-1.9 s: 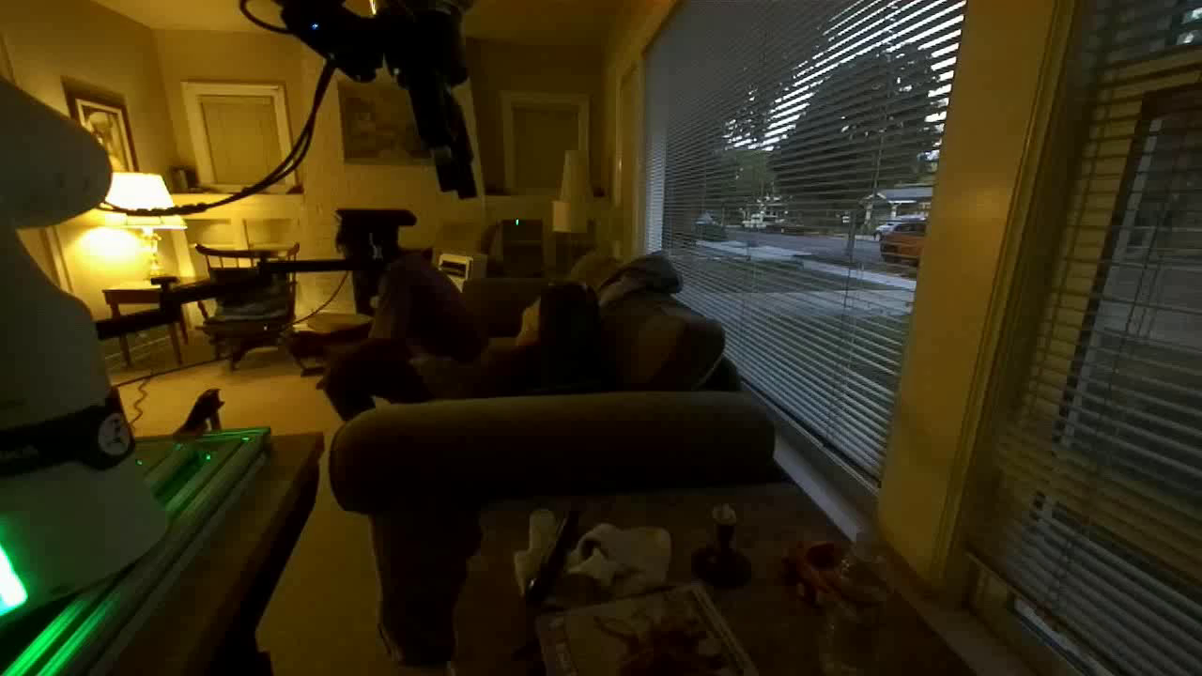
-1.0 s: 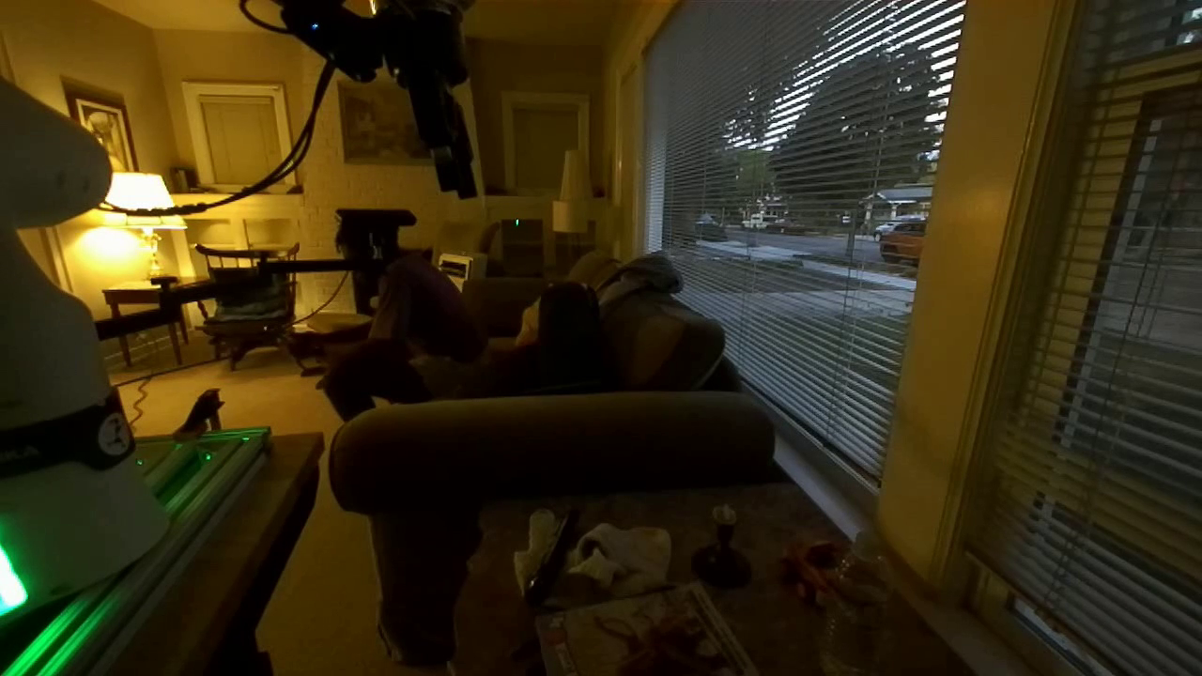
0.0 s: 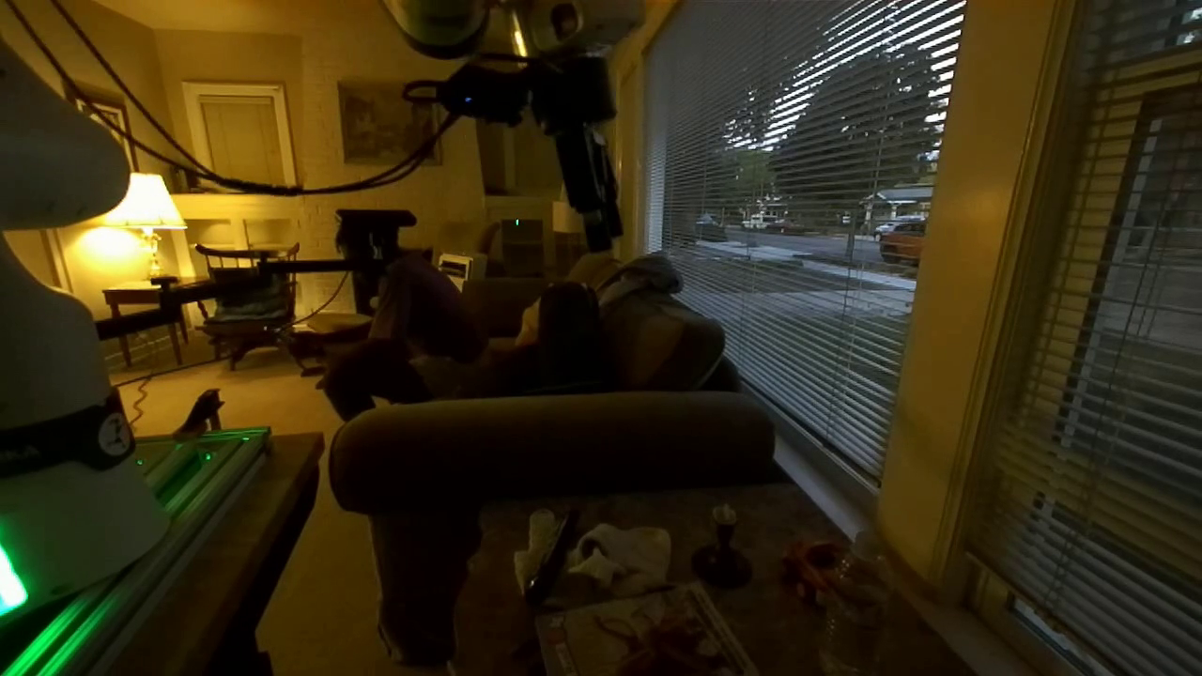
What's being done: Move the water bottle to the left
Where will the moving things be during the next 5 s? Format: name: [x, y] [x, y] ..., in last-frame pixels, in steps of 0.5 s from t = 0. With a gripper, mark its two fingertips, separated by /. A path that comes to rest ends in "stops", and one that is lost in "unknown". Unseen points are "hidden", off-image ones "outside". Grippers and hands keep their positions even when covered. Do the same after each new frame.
gripper: [604, 248]/[615, 236] [717, 287]/[717, 266] [733, 325]/[736, 302] [777, 374]/[776, 342] [789, 435]/[789, 395] [806, 459]/[804, 414] [820, 478]/[815, 431] [832, 502]/[827, 453] [847, 543]/[839, 491] stops

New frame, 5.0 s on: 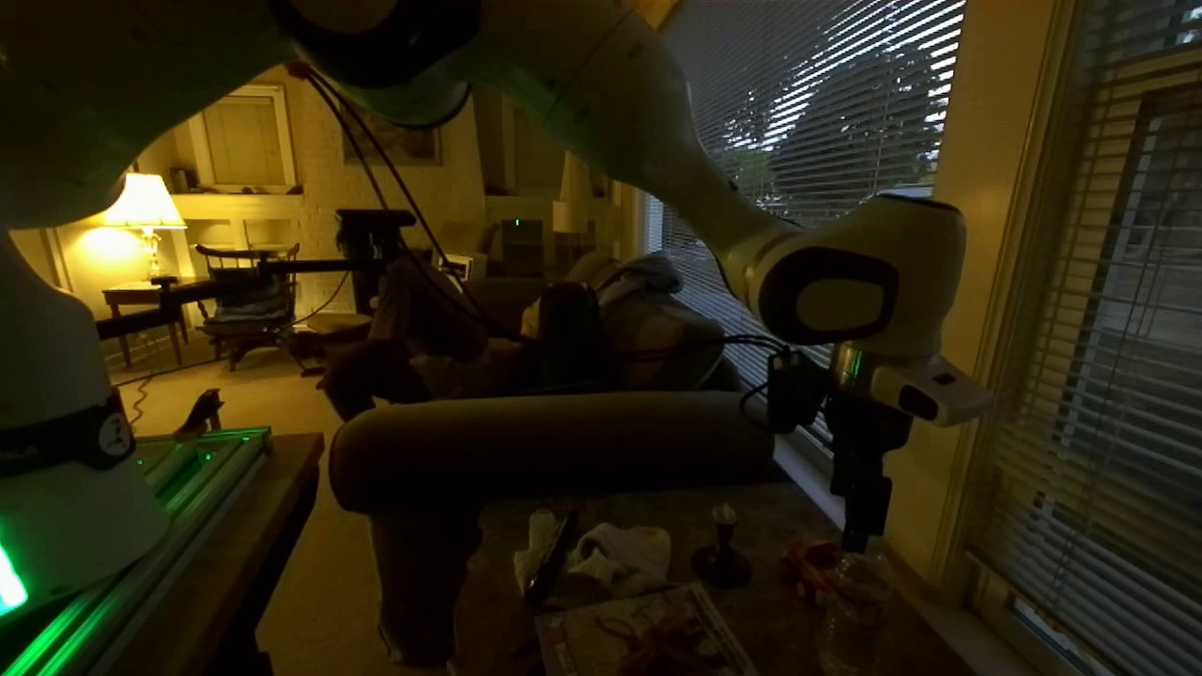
clear plastic water bottle: [853, 612] [853, 612] [853, 612] [853, 612] [854, 612] [847, 605] [835, 535] [800, 467] [763, 436] [742, 433] [736, 448]
gripper: [853, 549]/[842, 498] [859, 549]/[846, 498] [869, 557]/[851, 505] [877, 562]/[857, 514] [877, 553]/[867, 532] [872, 548]/[863, 531] [858, 471]/[849, 457] [821, 405]/[812, 394] [779, 381]/[770, 373] [752, 378]/[742, 371] [744, 398]/[734, 391]

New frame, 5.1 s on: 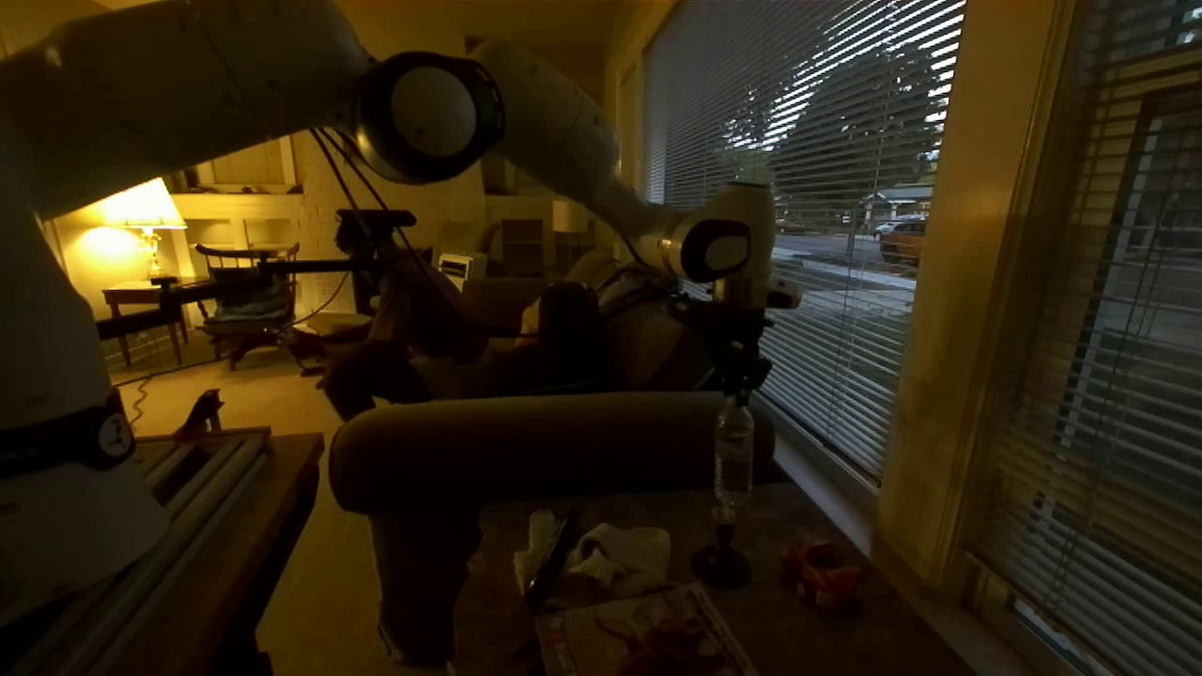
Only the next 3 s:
clear plastic water bottle: [734, 453] [724, 468] [717, 475] stops
gripper: [743, 404]/[732, 397] [733, 418]/[723, 411] [728, 429]/[717, 421] [726, 431]/[715, 423] [734, 409]/[706, 391] [709, 352]/[676, 333] [667, 307]/[640, 286]

